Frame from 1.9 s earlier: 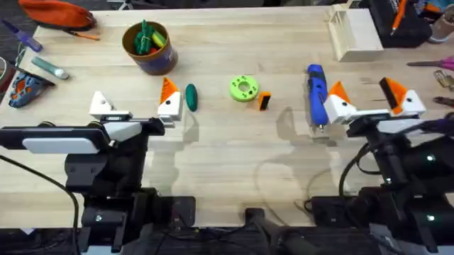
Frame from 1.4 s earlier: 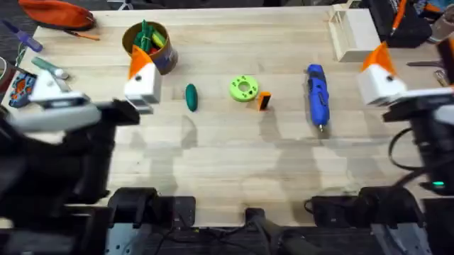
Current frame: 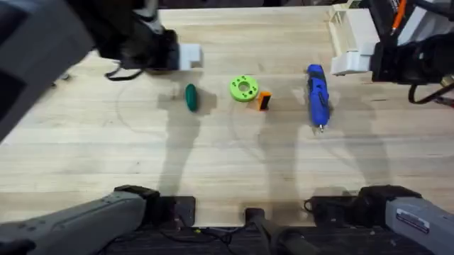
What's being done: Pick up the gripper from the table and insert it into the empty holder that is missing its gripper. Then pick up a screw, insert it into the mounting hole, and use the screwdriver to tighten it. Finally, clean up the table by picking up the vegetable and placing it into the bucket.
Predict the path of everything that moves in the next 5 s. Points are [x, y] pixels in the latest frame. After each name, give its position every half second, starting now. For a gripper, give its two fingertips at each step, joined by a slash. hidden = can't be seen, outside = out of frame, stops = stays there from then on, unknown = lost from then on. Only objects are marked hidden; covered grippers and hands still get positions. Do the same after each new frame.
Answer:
left gripper: [142, 69]/[187, 69] [163, 86]/[203, 88] [174, 94]/[204, 96] [178, 94]/[195, 97] [176, 84]/[190, 87] [160, 69]/[185, 72] [133, 68]/[173, 70] [106, 67]/[162, 67] [81, 48]/[151, 41] [59, 27]/[143, 15] [60, 20]/[151, 19]

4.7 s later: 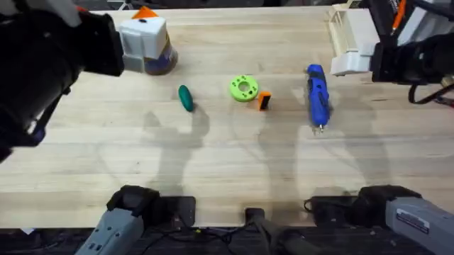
left gripper: [57, 18]/[143, 6] [62, 21]/[157, 28] [122, 67]/[199, 85] [135, 77]/[203, 88] [165, 91]/[220, 110] [187, 98]/[235, 145] stops

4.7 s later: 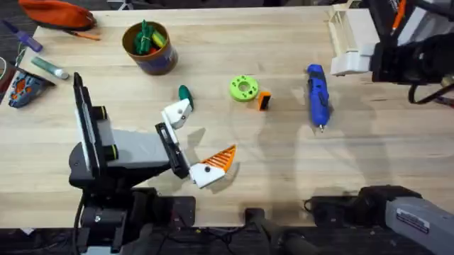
right gripper: [345, 69]/[397, 69] [345, 69]/[397, 69] [326, 71]/[374, 75] [290, 79]/[335, 83] [261, 89]/[304, 88] [253, 96]/[294, 94] [253, 102]/[290, 101] [253, 103]/[286, 101] [255, 102]/[281, 101] [257, 101]/[276, 100] [259, 101]/[272, 100]

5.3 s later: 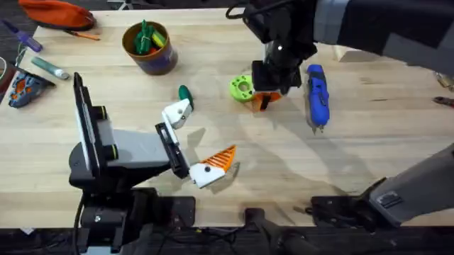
orange ribbed gripper finger: [264, 101] [258, 94] [252, 86] [244, 83] [236, 93] [236, 106] [235, 112] [229, 112] [223, 112] [218, 113] [215, 113]
right gripper: [261, 101]/[270, 101] [257, 92]/[263, 95] [252, 84]/[256, 89] [249, 81]/[252, 87] [247, 92]/[250, 95] [246, 103]/[249, 108] [244, 107]/[248, 113] [239, 106]/[242, 113] [233, 106]/[237, 112] [229, 106]/[233, 113] [226, 107]/[231, 113]

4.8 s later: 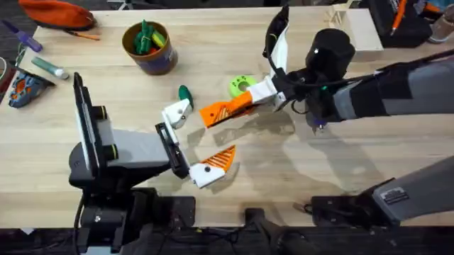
orange ribbed gripper finger: [216, 114] [212, 112] [209, 113] [206, 114] [204, 114] [201, 115] [201, 114] [200, 113] [198, 113] [196, 114] [193, 114]
right gripper: [227, 108]/[232, 114] [223, 106]/[228, 112] [219, 106]/[224, 113] [216, 107]/[222, 114] [214, 107]/[220, 114] [211, 108]/[218, 114] [210, 107]/[217, 113] [209, 106]/[216, 113] [207, 107]/[214, 113] [204, 107]/[211, 114] [202, 106]/[209, 113]

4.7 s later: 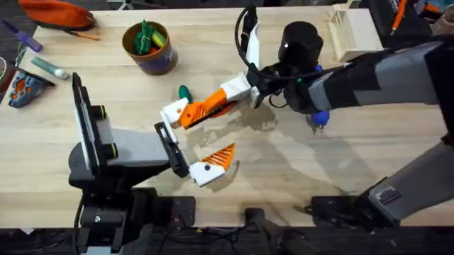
left gripper: [187, 98]/[235, 142] [187, 98]/[234, 142] [187, 98]/[234, 142] [187, 98]/[234, 142] [187, 98]/[234, 142] [187, 98]/[234, 142] [192, 100]/[234, 142] [214, 107]/[235, 143] stops
right gripper: [203, 108]/[210, 115] [201, 105]/[208, 112] [199, 103]/[206, 110] [197, 103]/[204, 111] [195, 104]/[202, 112] [194, 104]/[201, 113] [193, 103]/[202, 112] [191, 99]/[207, 111] [194, 93]/[213, 109] [223, 68]/[248, 79] [251, 50]/[283, 53]

